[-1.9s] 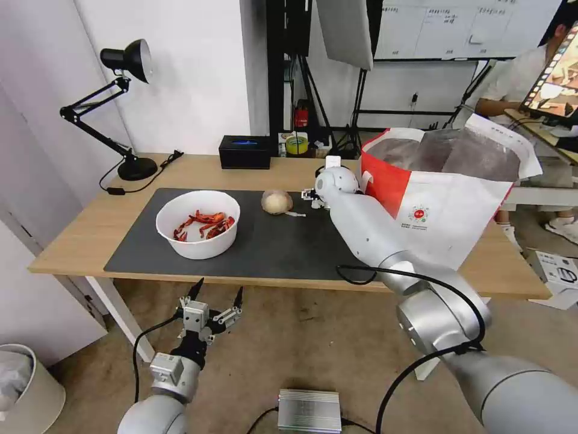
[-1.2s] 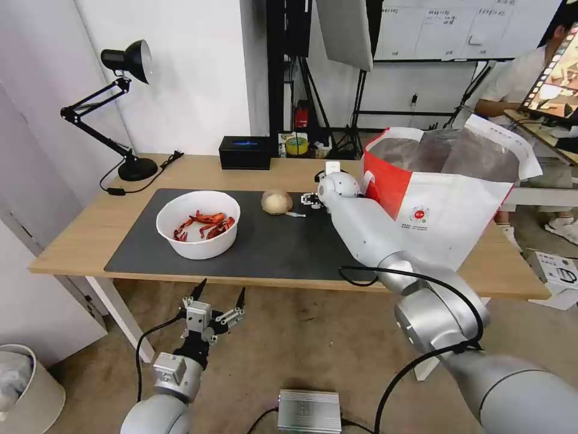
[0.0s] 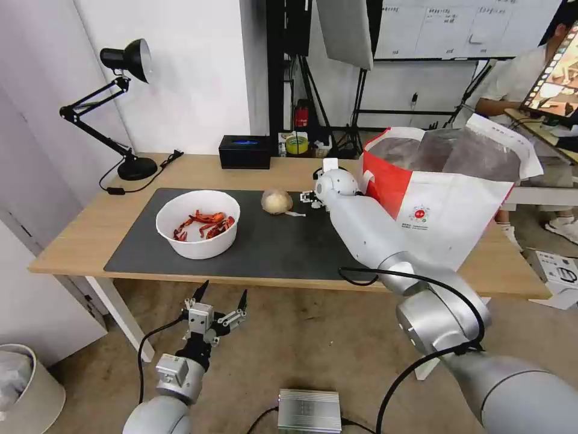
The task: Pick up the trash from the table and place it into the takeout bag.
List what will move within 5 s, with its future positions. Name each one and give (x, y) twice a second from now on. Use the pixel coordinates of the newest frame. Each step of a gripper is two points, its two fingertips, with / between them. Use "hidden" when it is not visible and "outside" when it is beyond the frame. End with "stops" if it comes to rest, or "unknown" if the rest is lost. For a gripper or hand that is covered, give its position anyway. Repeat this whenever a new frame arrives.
robot's left gripper: (206, 283)/(246, 291) (208, 283)/(248, 292) (208, 284)/(248, 293) (209, 285)/(249, 293) (209, 286)/(249, 295) (210, 287)/(250, 296) (211, 288)/(251, 297) (211, 288)/(251, 297) (205, 289)/(246, 297) (192, 292)/(235, 299) (188, 293)/(231, 299)
robot's right gripper: (335, 198)/(306, 198) (337, 195)/(308, 195) (336, 199)/(307, 200) (335, 199)/(306, 199) (333, 199)/(305, 200) (327, 199)/(310, 200) (319, 198)/(316, 198) (316, 188)/(316, 188) (312, 152)/(312, 152) (299, 135)/(299, 135) (314, 124)/(314, 124)

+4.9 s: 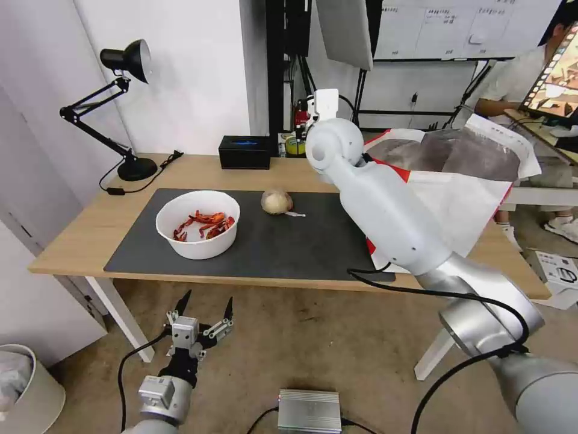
robot's left gripper: (189, 293)/(232, 299) (191, 295)/(234, 301) (199, 296)/(241, 304) (210, 298)/(252, 306) (220, 296)/(261, 306) (223, 296)/(264, 307) (223, 294)/(264, 304) (221, 292)/(263, 302) (228, 291)/(269, 302) stops
robot's right gripper: (310, 126)/(310, 126) (331, 116)/(331, 116) (377, 110)/(377, 110) (427, 127)/(427, 127) (441, 149)/(440, 149) (452, 158)/(436, 157) (470, 155)/(429, 152) (462, 146)/(414, 144) (433, 153)/(388, 155) (404, 179)/(362, 186) (393, 214)/(351, 221)

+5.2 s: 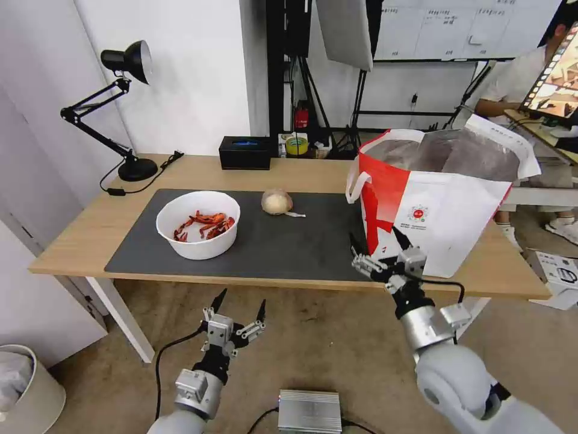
robot's left gripper: (224, 291)/(265, 301) (217, 289)/(258, 298) (216, 289)/(257, 298) (215, 290)/(255, 299) (214, 289)/(254, 298) (213, 287)/(254, 296) (211, 288)/(252, 297) (204, 290)/(245, 298) (194, 294)/(235, 301) (181, 294)/(224, 299) (176, 292)/(219, 297)
robot's right gripper: (393, 229)/(351, 235) (397, 268)/(355, 271) (393, 284)/(352, 288) (393, 288)/(352, 292) (392, 291)/(351, 295) (390, 290)/(349, 294) (376, 249)/(338, 255) (365, 219)/(330, 226) (334, 206)/(302, 213) (311, 190)/(280, 195) (296, 187)/(266, 191)

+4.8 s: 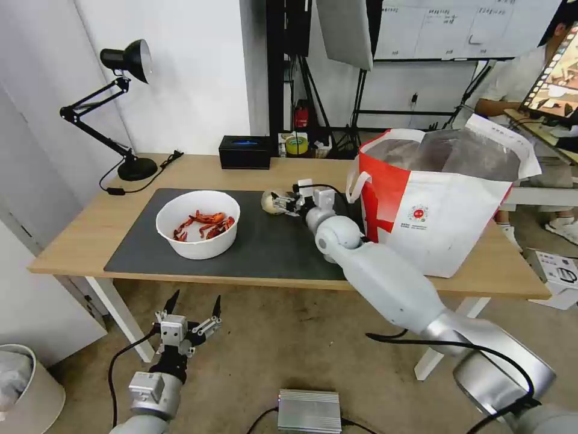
plastic-wrapped round bun: (277, 203) (277, 203) (277, 203) (277, 202) (277, 202) (284, 199) (303, 192) (363, 152) (415, 129) (428, 140) hidden
robot's left gripper: (177, 293)/(220, 297) (176, 292)/(219, 296) (175, 291)/(218, 296) (175, 292)/(218, 296) (174, 292)/(217, 296) (174, 292)/(217, 296) (176, 293)/(220, 298) (182, 295)/(227, 300) (193, 295)/(237, 302) stops
robot's right gripper: (301, 189)/(271, 193) (290, 186)/(261, 190) (287, 193)/(258, 198) (288, 201)/(260, 206) (285, 205)/(271, 208) (287, 203)/(285, 203) (304, 198)/(303, 198) (366, 157)/(363, 157) (419, 136)/(417, 137) (429, 148)/(427, 148) (437, 150)/(411, 149)

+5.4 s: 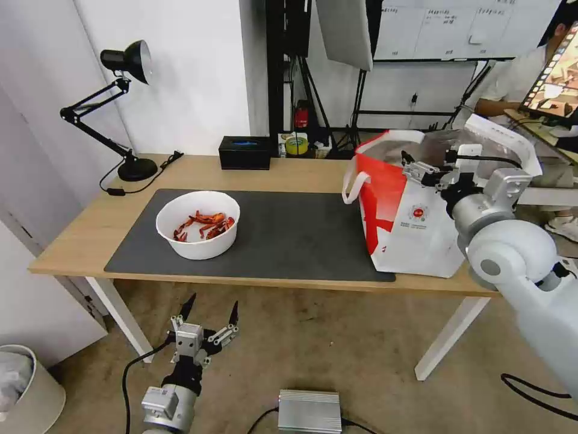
robot's left gripper: (193, 296)/(237, 303) (191, 293)/(235, 299) (185, 288)/(229, 294) (184, 288)/(229, 294) (186, 287)/(230, 293) (185, 286)/(228, 292) (177, 272)/(220, 278) (145, 235)/(189, 238) (143, 211)/(184, 209) (133, 212)/(172, 210) (133, 213)/(171, 211)
robot's right gripper: (448, 153)/(404, 153) (429, 148)/(385, 149) (389, 194)/(348, 202) (385, 247)/(345, 254) (383, 281)/(344, 288) (383, 292)/(344, 298) stops

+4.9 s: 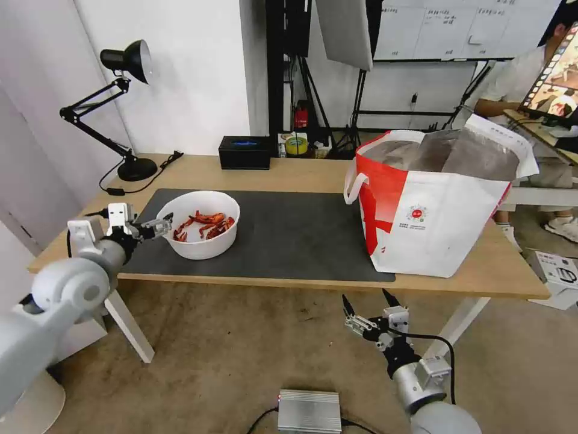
white bowl with crayfish shells: (198, 224) (198, 224) (198, 224) (196, 224) (197, 225) (200, 226) (212, 210) (248, 167) (303, 118) (369, 99) (395, 98)
robot's left gripper: (135, 217)/(173, 214) (128, 220)/(166, 217) (141, 226)/(177, 222) (143, 233)/(177, 228) (158, 231)/(175, 229) (168, 231)/(168, 231) (174, 207)/(174, 207) (208, 159)/(208, 159) (262, 106)/(262, 106) (324, 84)/(324, 84) (360, 95)/(360, 95)

